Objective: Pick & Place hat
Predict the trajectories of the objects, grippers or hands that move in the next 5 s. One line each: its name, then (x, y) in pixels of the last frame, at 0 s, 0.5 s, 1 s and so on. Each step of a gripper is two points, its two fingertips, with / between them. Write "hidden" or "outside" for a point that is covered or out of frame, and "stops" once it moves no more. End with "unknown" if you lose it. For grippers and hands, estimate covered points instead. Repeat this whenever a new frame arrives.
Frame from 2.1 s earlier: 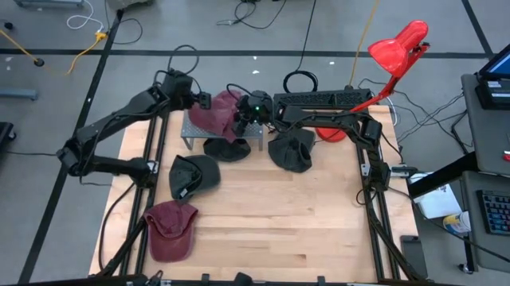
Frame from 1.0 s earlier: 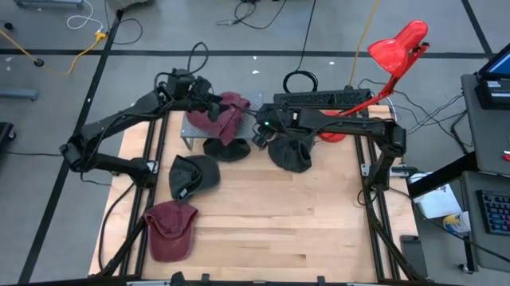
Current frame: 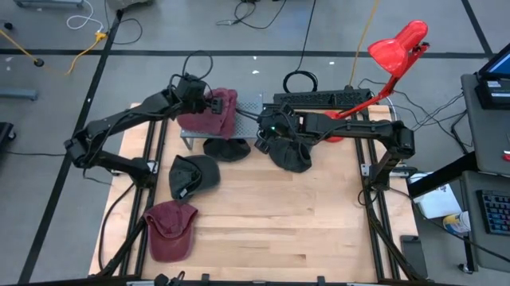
maroon baseball cap: (171, 230) (171, 230) (171, 230) (171, 230) (171, 230) (171, 230) (171, 230) (171, 230) (171, 230) (170, 230) (180, 224)
robot's left gripper: (210, 100)/(222, 103) (204, 98)/(216, 101) (208, 108)/(217, 113) (204, 153)/(209, 156) (194, 189)/(202, 191) (185, 207)/(195, 210) (179, 228)/(191, 231) (180, 239)/(192, 241) (178, 240)/(189, 241) (178, 238)/(187, 239) (185, 240)/(186, 240)
robot's right gripper: (260, 128)/(264, 122) (259, 128)/(263, 122) (262, 131)/(265, 125) (262, 141)/(265, 134) (265, 153)/(267, 144) (278, 183)/(278, 172) (288, 195)/(285, 183) (288, 196)/(284, 185) (286, 201)/(283, 190) (285, 208)/(281, 197) (288, 202)/(284, 191)

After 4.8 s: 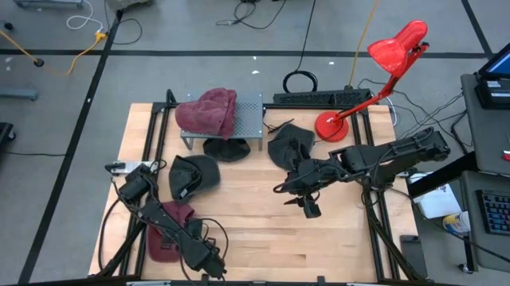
maroon baseball cap: (169, 230) (197, 214) (216, 185) (204, 166) (186, 156) (205, 127) (252, 86) (259, 85) (267, 84) (275, 77) (275, 71)
dark gray baseball cap: (193, 176) (208, 176) (226, 180) stops
robot's left gripper: (182, 241)/(183, 241) (199, 225)/(200, 225) (199, 202)/(199, 202) (182, 173)/(182, 173) (165, 173)/(164, 174) (186, 149)/(185, 150) (229, 112)/(229, 112) (238, 107)/(238, 108) (240, 95)/(235, 100) (232, 89)/(220, 93) (216, 87)/(210, 86)
robot's right gripper: (284, 204)/(281, 193) (300, 194)/(296, 182) (308, 188)/(305, 176) (295, 165)/(295, 145) (274, 153)/(273, 131) (272, 126)/(268, 106) (286, 109)/(276, 92) (286, 107)/(278, 95) (284, 103)/(284, 103) (295, 99)/(295, 99) (287, 88)/(287, 88)

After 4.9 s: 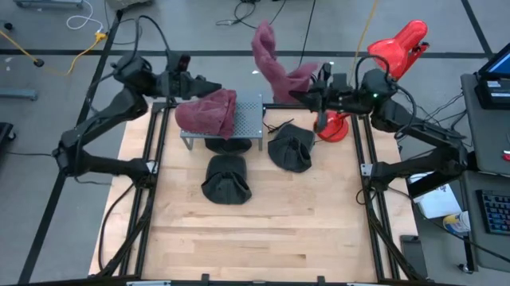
maroon baseball cap: (281, 70) (250, 76) (238, 83) (234, 84) (235, 89) (231, 99) (215, 120) (208, 113) (195, 112) (191, 105) (186, 97)
robot's left gripper: (220, 87)/(213, 87) (205, 94)/(201, 92) (209, 96)/(205, 93) (219, 96)/(216, 93) (218, 93)/(217, 90) (214, 100)/(214, 99) (212, 106)/(212, 105) (193, 103)/(194, 102) (185, 98)/(186, 97) (184, 84)/(185, 84) (169, 72)/(171, 71)
robot's right gripper: (289, 90)/(289, 89) (270, 100)/(270, 100) (262, 108)/(262, 108) (255, 108)/(256, 108) (256, 106)/(257, 106) (261, 120)/(263, 115) (275, 121)/(279, 110) (274, 134)/(277, 123) (274, 139)/(277, 127) (274, 142)/(276, 131) (273, 150)/(274, 140)

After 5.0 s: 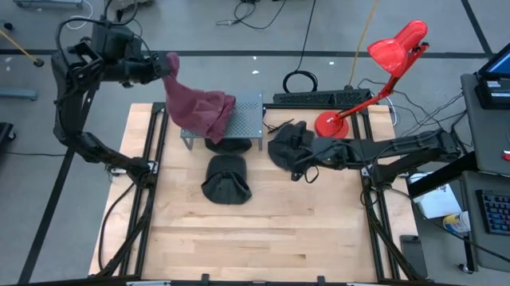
maroon baseball cap: (186, 97) (189, 96) (190, 95) (190, 95) (190, 104) (194, 110) (197, 112) (199, 113) (202, 114) (204, 114) (209, 117)
robot's left gripper: (169, 72)/(171, 71) (176, 67)/(178, 67) (174, 66)/(175, 66) (170, 66)/(171, 67) (171, 86)/(172, 86) (181, 93)/(183, 94) (197, 98)/(199, 98) (206, 105)/(208, 105) (215, 111)/(217, 112) (217, 114)/(219, 115) (219, 118)/(221, 119)
robot's right gripper: (273, 150)/(274, 140) (270, 147)/(272, 137) (270, 146)/(272, 137) (270, 146)/(272, 137) (270, 147)/(271, 137) (270, 147)/(271, 137) (269, 150)/(270, 140) (258, 153)/(259, 144) (253, 151)/(255, 142) (246, 136)/(249, 128) (239, 125)/(243, 118)

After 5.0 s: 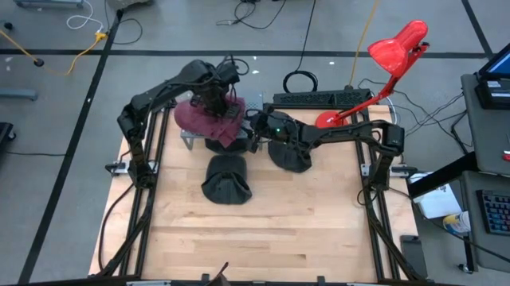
robot's left gripper: (219, 118)/(221, 119) (215, 116)/(223, 119) (206, 103)/(219, 105) (189, 89)/(205, 88) (177, 88)/(193, 85) (178, 94)/(194, 89) (174, 100)/(191, 95) (172, 99)/(188, 94) (173, 102)/(189, 95) (171, 102)/(188, 93) (168, 105)/(187, 98)
robot's right gripper: (239, 125)/(243, 118) (242, 128)/(246, 120) (243, 135)/(247, 129) (245, 127)/(253, 126) (243, 110)/(252, 117) (243, 104)/(252, 112) (242, 104)/(250, 112) (235, 103)/(243, 110) (229, 107)/(238, 114) (229, 109)/(238, 116) (229, 112)/(238, 117)

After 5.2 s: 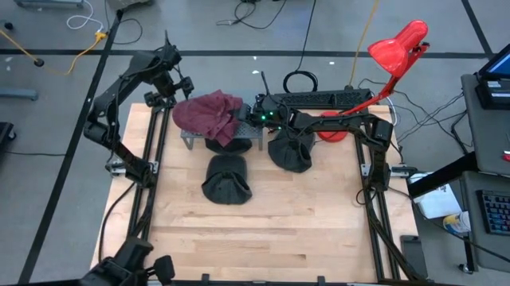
maroon baseball cap: (210, 119) (210, 139) (207, 160) (206, 168) stops
maroon baseball cap: (208, 114) (206, 135) (204, 159) (203, 169) (203, 169) (203, 169) (203, 169) (203, 169) (204, 169) (207, 169) (210, 168)
robot's left gripper: (168, 108)/(187, 101) (177, 117)/(195, 108) (178, 109)/(193, 98) (189, 87)/(198, 82) (188, 100)/(193, 103) (196, 107)/(194, 113) (200, 110)/(198, 116) (200, 108)/(198, 112) (200, 103)/(193, 107) (200, 100)/(193, 106) (199, 96)/(192, 102)
robot's right gripper: (228, 112)/(238, 117) (229, 111)/(238, 116) (228, 113)/(239, 115) (238, 145)/(242, 127) (241, 179)/(236, 157) (234, 174)/(229, 154) (235, 171)/(230, 154) (235, 173)/(233, 169) (234, 176)/(233, 174) (237, 171)/(237, 171) (242, 165)/(242, 165)

